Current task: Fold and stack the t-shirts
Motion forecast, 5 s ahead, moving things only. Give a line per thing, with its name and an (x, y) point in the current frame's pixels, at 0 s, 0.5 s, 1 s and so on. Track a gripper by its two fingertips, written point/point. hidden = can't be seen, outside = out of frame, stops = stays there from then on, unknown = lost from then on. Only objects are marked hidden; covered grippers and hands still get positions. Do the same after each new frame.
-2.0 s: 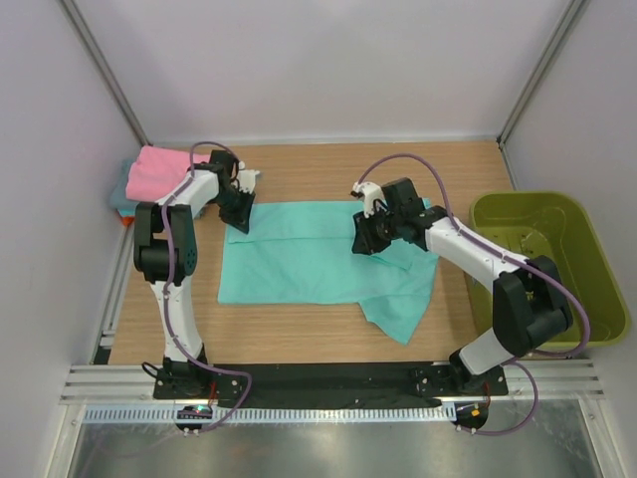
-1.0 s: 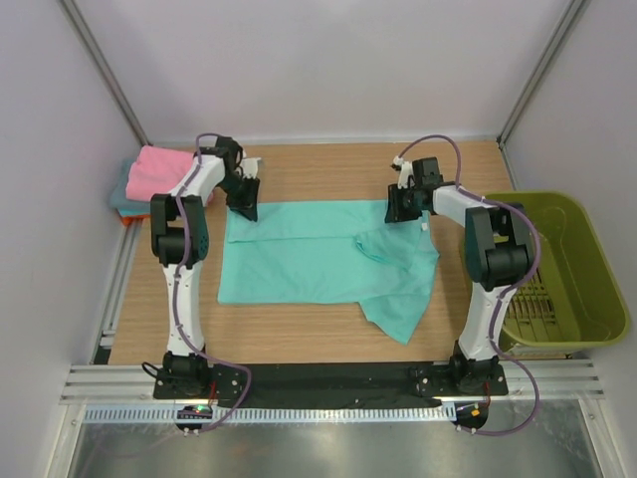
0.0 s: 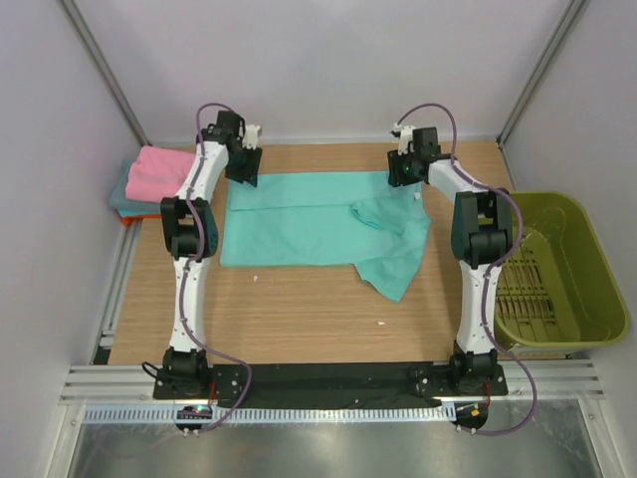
teal t-shirt: (330, 223) (330, 223) (330, 223) (330, 223) (330, 223) (330, 223) (330, 223) (330, 221) (328, 213) (327, 206) (326, 202)
robot's left gripper: (245, 182)/(257, 184) (237, 154)/(266, 156) (226, 215)/(251, 220) (208, 232)/(235, 242) (208, 233)/(232, 242) (210, 258)/(227, 262) (220, 265)/(231, 266) (225, 265)/(225, 265) (219, 234)/(219, 234) (226, 224)/(226, 224) (223, 203)/(232, 205)
robot's right gripper: (390, 181)/(401, 178) (398, 227)/(410, 213) (401, 304)/(403, 284) (399, 309)/(399, 290) (394, 294)/(394, 293) (397, 292)/(397, 292) (398, 292)/(398, 291) (399, 289)/(399, 289) (398, 242)/(398, 242) (403, 187)/(403, 187) (383, 166)/(390, 155)

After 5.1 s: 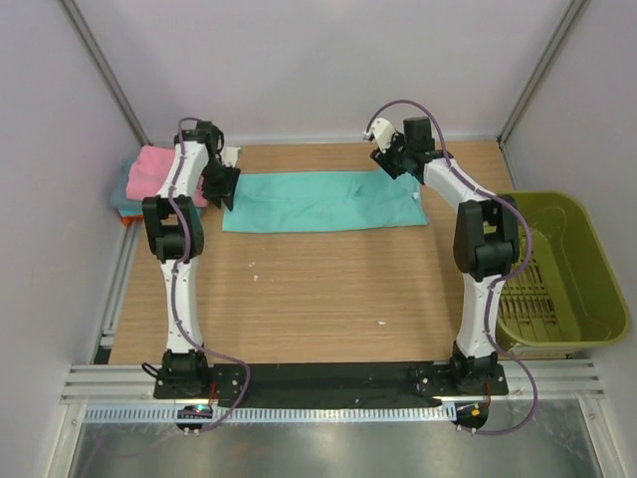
teal t-shirt: (325, 201) (325, 201) (325, 201) (325, 201) (325, 201) (325, 201) (324, 205) (323, 214) stops
robot's left gripper: (222, 208)/(232, 209) (238, 200)/(248, 200) (242, 211)/(252, 212) (241, 215)/(250, 215) (235, 195)/(247, 197) (248, 208)/(259, 210) (251, 221)/(261, 225) (260, 249)/(268, 255) (253, 233)/(263, 243) (243, 260)/(251, 271) (248, 272)/(250, 275)
robot's right gripper: (384, 167)/(393, 155) (369, 168)/(381, 162) (354, 191)/(363, 188) (346, 178)/(356, 175) (366, 164)/(377, 162) (375, 188)/(386, 187) (374, 188)/(386, 188) (361, 167)/(376, 166) (367, 158)/(383, 157) (376, 159)/(392, 160) (376, 170)/(393, 170)

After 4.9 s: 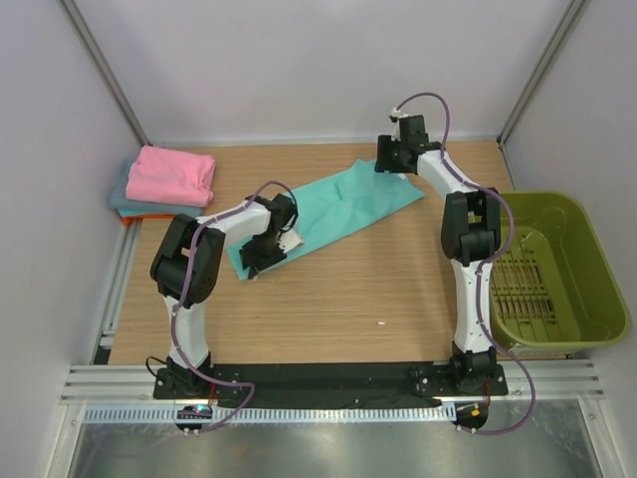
teal t-shirt: (323, 215) (325, 218) (326, 222) (329, 227) (330, 230) stops
robot's left gripper: (246, 270)/(251, 277) (255, 281)/(255, 281) (282, 293)/(282, 293) (315, 309)/(315, 309) (325, 307)/(325, 307) (330, 306)/(330, 306) (341, 310)/(341, 310) (358, 311)/(358, 311) (360, 288)/(371, 315) (306, 229)/(334, 248) (274, 303)/(297, 290)
robot's right gripper: (376, 169)/(393, 169) (376, 178)/(392, 177) (364, 168)/(380, 167) (353, 160)/(369, 160) (360, 160)/(378, 160) (380, 165)/(398, 167) (368, 171)/(385, 171) (346, 168)/(362, 168) (348, 168)/(367, 167) (374, 188)/(391, 196) (367, 292)/(381, 305)

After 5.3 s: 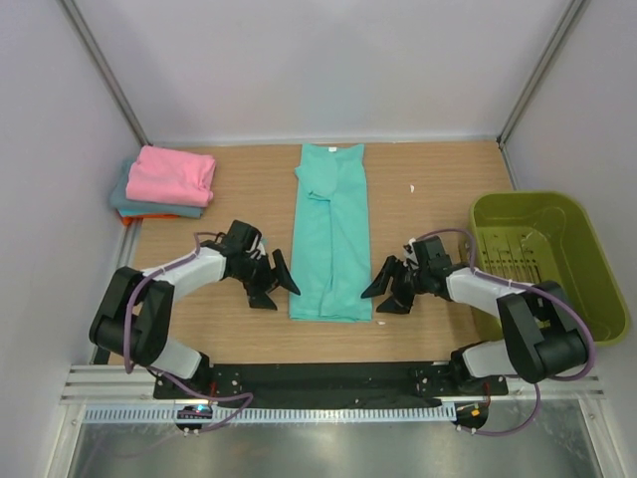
teal t-shirt: (331, 235) (331, 235) (329, 236) (330, 236) (332, 229) (334, 207) (335, 195) (335, 187) stops
robot's left gripper: (277, 306)/(298, 292) (281, 307)/(298, 293) (284, 309)/(295, 299) (287, 312)/(292, 307) (291, 299)/(291, 299) (300, 241)/(301, 241) (305, 199)/(305, 199) (300, 188)/(306, 184) (285, 218)/(303, 206) (291, 241)/(309, 227) (302, 236)/(312, 227)
robot's right gripper: (362, 296)/(377, 309) (352, 304)/(366, 315) (348, 312)/(359, 321) (350, 318)/(355, 322) (367, 304)/(367, 304) (367, 241)/(367, 241) (357, 206)/(357, 206) (353, 184)/(358, 187) (372, 194)/(385, 200) (369, 226)/(382, 234) (366, 224)/(377, 231)

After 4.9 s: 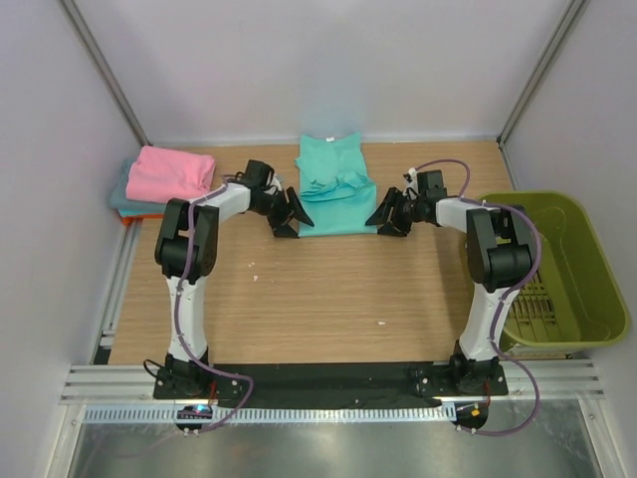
teal t-shirt: (335, 187) (336, 187) (337, 187) (337, 204) (337, 207) (335, 196) (334, 191) (337, 192) (341, 193) (324, 195) (261, 190)
robot's left gripper: (300, 236)/(313, 225) (305, 235)/(308, 231) (305, 227)/(305, 227) (308, 225)/(308, 225) (299, 205)/(300, 205) (274, 171)/(298, 165) (270, 193)/(283, 180) (297, 196)/(308, 184) (317, 196)/(322, 189) (318, 200)/(318, 200) (253, 182)/(254, 182)
robot's right gripper: (367, 224)/(378, 232) (369, 228)/(373, 231) (374, 224)/(375, 224) (380, 223)/(380, 224) (374, 198)/(375, 199) (362, 169)/(375, 176) (344, 177)/(356, 182) (344, 198)/(356, 203) (345, 200)/(357, 205) (366, 186)/(381, 191) (416, 180)/(432, 185)

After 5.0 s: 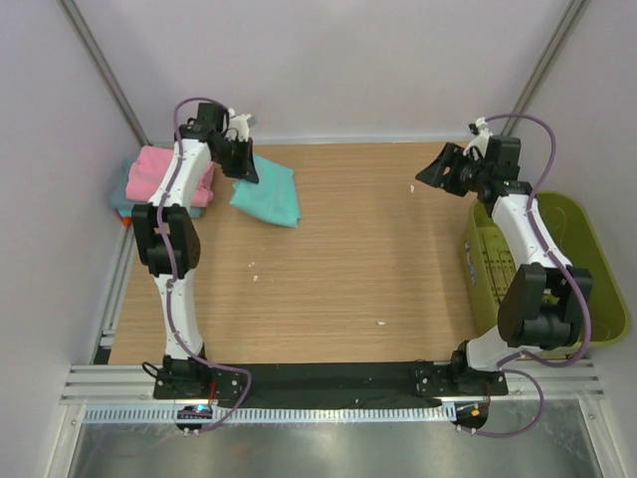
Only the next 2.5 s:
teal t-shirt: (267, 191) (202, 183) (192, 172) (169, 158) (156, 169) (150, 174)
robot's left gripper: (258, 181)/(258, 181) (196, 169)/(196, 169) (178, 157)/(179, 158) (146, 145)/(147, 145) (137, 120)/(172, 135) (218, 117)/(258, 125)
robot's right gripper: (417, 177)/(432, 182) (414, 188)/(429, 193) (421, 189)/(434, 197) (427, 197)/(439, 206) (434, 207)/(446, 218) (457, 171)/(485, 182)

